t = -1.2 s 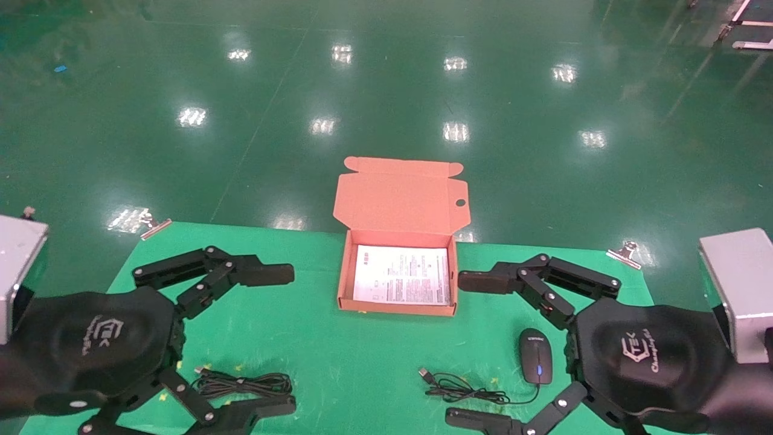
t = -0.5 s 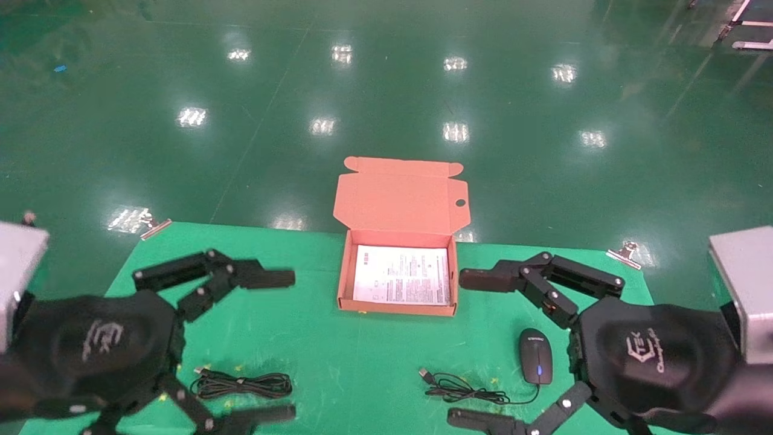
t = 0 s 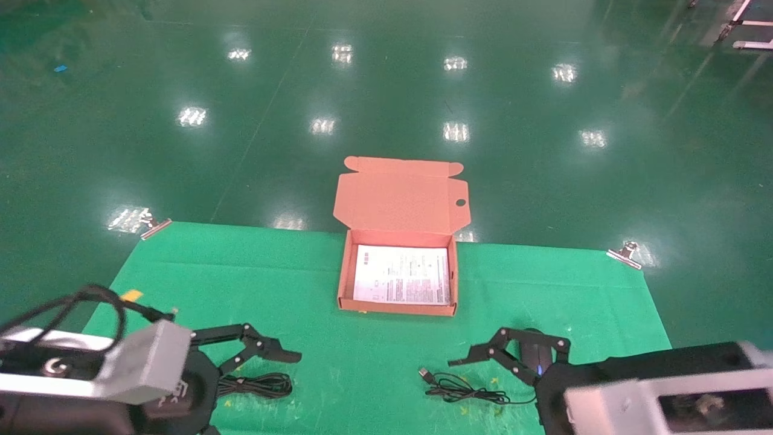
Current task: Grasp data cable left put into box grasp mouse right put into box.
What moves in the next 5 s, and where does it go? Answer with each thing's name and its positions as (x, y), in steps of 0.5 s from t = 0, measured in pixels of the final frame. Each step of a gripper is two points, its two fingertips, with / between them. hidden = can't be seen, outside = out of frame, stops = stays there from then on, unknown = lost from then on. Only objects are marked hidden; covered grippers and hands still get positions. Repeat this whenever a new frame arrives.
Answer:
coiled black data cable: (243, 384) (243, 384) (243, 384) (243, 384) (243, 384) (243, 384) (243, 385) (239, 384) (234, 382) (223, 277) (273, 167)
black wired mouse: (535, 356) (535, 356) (535, 356) (535, 356) (535, 356) (535, 356) (535, 356) (538, 352) (541, 347) (534, 268) (443, 130)
left gripper: (301, 356)/(275, 434) (265, 377)/(245, 434) (251, 380)/(235, 429) (250, 371)/(238, 419) (251, 367)/(242, 414) (253, 364)/(246, 409) (251, 374)/(245, 399) (244, 378)/(240, 393) (236, 378)/(233, 388) (222, 273)/(220, 283) (268, 163)/(267, 173)
right gripper: (449, 362)/(465, 434) (485, 394)/(500, 434) (493, 397)/(507, 433) (484, 380)/(497, 429) (475, 367)/(488, 423) (474, 360)/(487, 412) (476, 365)/(486, 406) (484, 374)/(490, 399) (494, 383)/(496, 391) (523, 201)/(523, 209) (434, 75)/(432, 83)

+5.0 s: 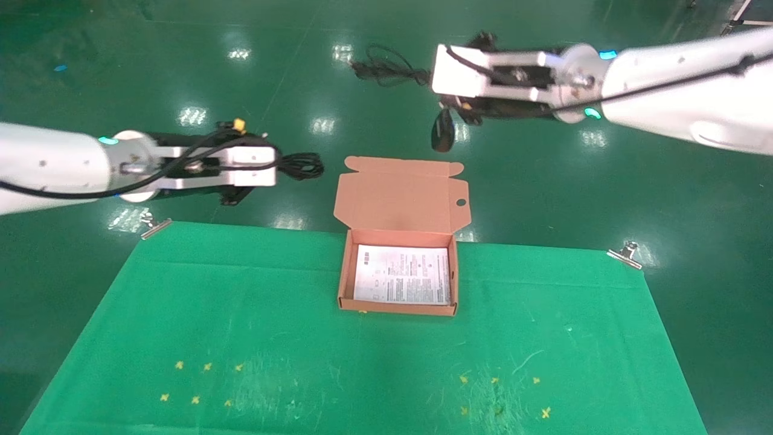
coiled black data cable: (273, 167) (277, 141) (256, 174) (231, 210) (215, 222) (199, 234) (214, 236) (281, 232) (352, 242) (396, 261) (398, 268)
black wired mouse: (443, 130) (426, 142) (423, 169) (403, 224) (389, 256) (376, 288) (382, 290) stops
left gripper: (268, 163)/(267, 173) (275, 136)/(274, 147) (257, 169)/(255, 180) (233, 205)/(232, 215) (219, 218)/(218, 227) (204, 230)/(203, 239) (218, 231)/(217, 241) (285, 227)/(284, 237) (354, 237)/(353, 247) (394, 250)/(393, 262) (391, 223)/(388, 251)
right gripper: (434, 75)/(432, 83) (412, 60)/(411, 68) (405, 109)/(403, 117) (391, 169)/(390, 177) (384, 205)/(382, 213) (377, 240)/(374, 249) (401, 256)/(397, 269) (458, 223)/(446, 250) (522, 197)/(504, 241) (565, 185)/(541, 243) (565, 143)/(541, 206)

